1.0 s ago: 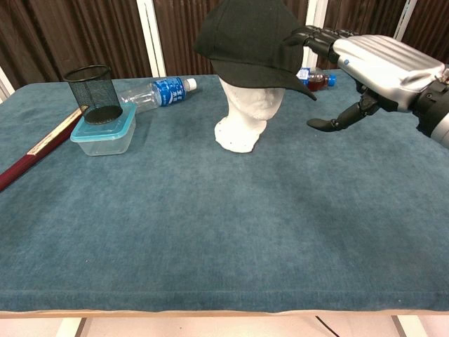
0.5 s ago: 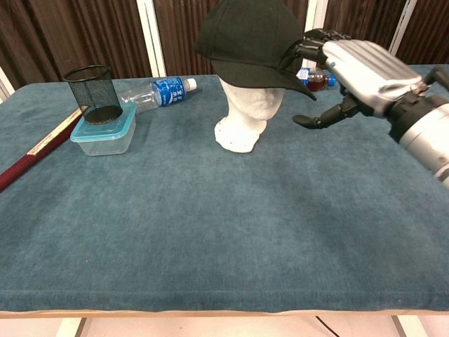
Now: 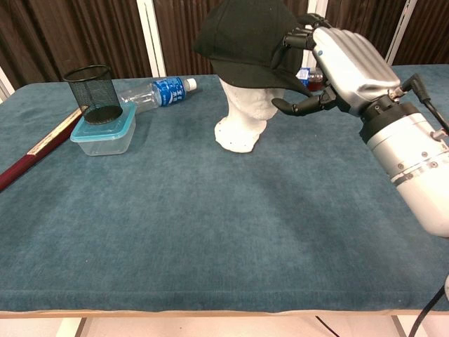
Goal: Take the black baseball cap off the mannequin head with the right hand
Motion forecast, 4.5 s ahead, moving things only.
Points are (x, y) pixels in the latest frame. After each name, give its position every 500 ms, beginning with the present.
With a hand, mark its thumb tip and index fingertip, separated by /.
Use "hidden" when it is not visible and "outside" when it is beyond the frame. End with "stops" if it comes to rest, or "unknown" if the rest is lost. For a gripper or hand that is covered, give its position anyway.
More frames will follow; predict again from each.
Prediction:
black baseball cap: (251, 44) (250, 41) (248, 22) (251, 13) (274, 4) hidden (403, 65) (386, 101) (400, 134) (403, 138)
right robot hand: (273, 102)/(272, 67) (276, 87)/(281, 72) (269, 56)/(281, 45) (270, 25)/(282, 8) outside outside (431, 67)/(414, 32) (405, 139)/(389, 100) (429, 188)/(399, 136) (442, 191)/(412, 162)

